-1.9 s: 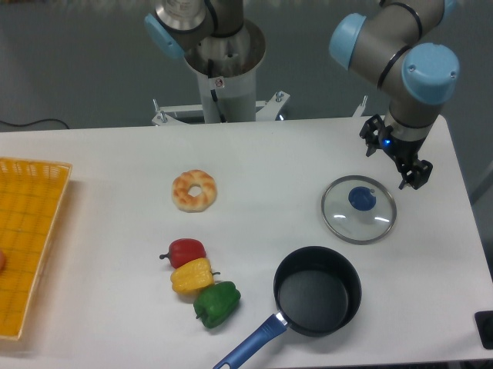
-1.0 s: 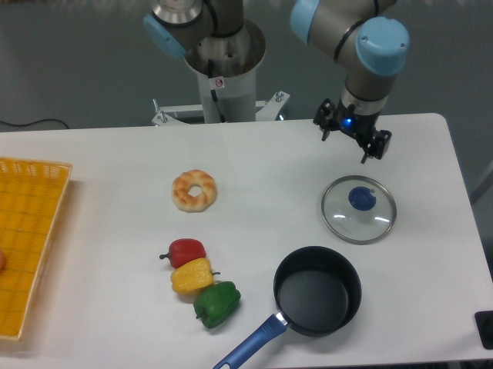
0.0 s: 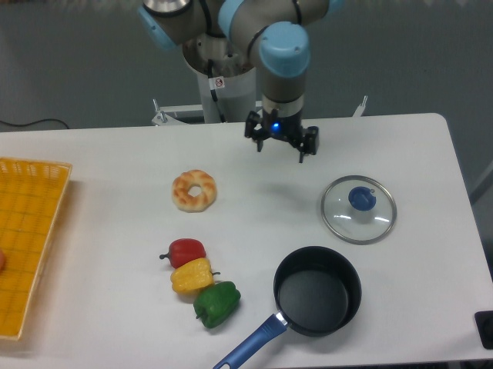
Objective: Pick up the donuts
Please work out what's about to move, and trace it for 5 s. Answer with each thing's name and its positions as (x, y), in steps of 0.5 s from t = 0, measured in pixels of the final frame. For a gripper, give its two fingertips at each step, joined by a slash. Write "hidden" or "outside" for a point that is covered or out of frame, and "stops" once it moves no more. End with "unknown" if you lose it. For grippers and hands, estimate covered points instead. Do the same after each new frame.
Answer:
glazed ring donut: (194, 191) (194, 191) (194, 191) (194, 191) (194, 191) (194, 191) (194, 191) (194, 191) (195, 192) (198, 196) (201, 203)
gripper: (301, 158)/(262, 148) (259, 169)/(221, 162) (231, 179)/(194, 174) (216, 186)/(180, 179) (215, 195)/(180, 183) (226, 199)/(193, 185) (227, 204)/(194, 190) (228, 204)/(196, 190) (225, 206)/(198, 194) (219, 205)/(205, 198) (218, 207)/(207, 201)

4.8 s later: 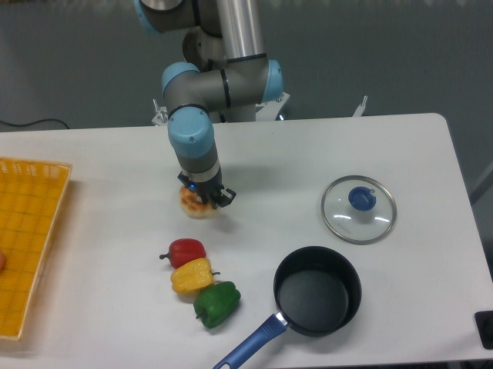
glazed ring donut: (200, 200) (203, 208) (204, 208) (204, 208) (203, 208) (203, 209) (207, 211) (205, 209) (197, 203) (196, 197) (217, 194)
gripper: (217, 205)/(206, 199) (219, 204)/(207, 198) (221, 199)/(208, 193) (225, 202)/(201, 190) (227, 209)/(206, 198) (231, 214)/(210, 203) (228, 214)/(219, 209) (221, 210)/(221, 210) (212, 204)/(212, 204) (208, 195)/(208, 195) (232, 196)/(232, 196)

